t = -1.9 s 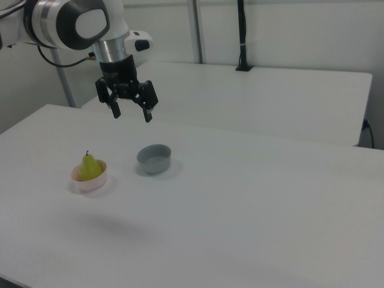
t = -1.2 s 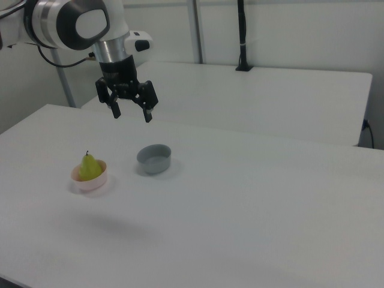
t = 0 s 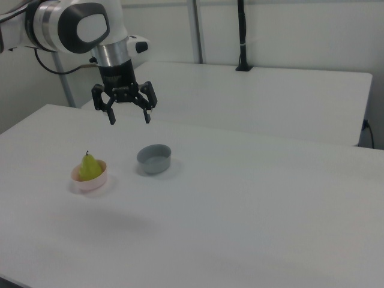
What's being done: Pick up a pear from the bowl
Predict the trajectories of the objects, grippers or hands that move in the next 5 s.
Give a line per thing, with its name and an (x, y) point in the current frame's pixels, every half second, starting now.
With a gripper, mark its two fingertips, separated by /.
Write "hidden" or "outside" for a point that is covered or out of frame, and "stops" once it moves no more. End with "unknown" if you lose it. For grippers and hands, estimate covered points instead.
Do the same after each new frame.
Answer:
green pear: (90, 169) (90, 169) (90, 169) (90, 169) (90, 169) (90, 169) (90, 168) (89, 163) (90, 147) (91, 128) (100, 117)
gripper: (148, 122)/(116, 123) (128, 123)/(96, 126) (108, 128)/(80, 128) (100, 143)/(74, 142) (99, 157)/(74, 156) (101, 165)/(76, 165) (99, 169)/(83, 170) (97, 165)/(81, 165) (93, 148)/(76, 148) (99, 127)/(81, 127) (107, 116)/(89, 115)

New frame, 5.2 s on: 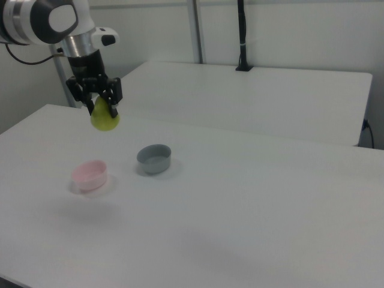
green pear: (104, 115) (128, 126) (152, 138) (174, 151) (189, 176) (198, 195) (204, 209) (205, 212) stops
gripper: (114, 116)/(95, 115) (142, 114)/(120, 114) (162, 121)/(139, 120) (188, 155)/(165, 152) (200, 179)/(179, 175) (211, 198)/(191, 195) (215, 210)/(195, 207) (215, 213)/(195, 210) (218, 207)/(188, 202) (201, 169)/(171, 162) (178, 139)/(151, 130)

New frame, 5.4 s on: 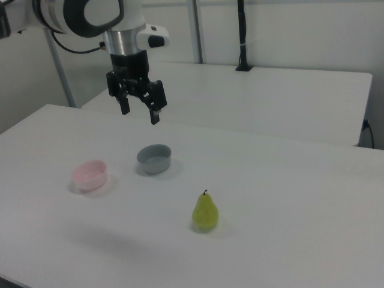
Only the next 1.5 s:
gripper: (156, 123)/(129, 114) (145, 115)/(117, 108) (145, 110)/(115, 106) (145, 112)/(116, 107)

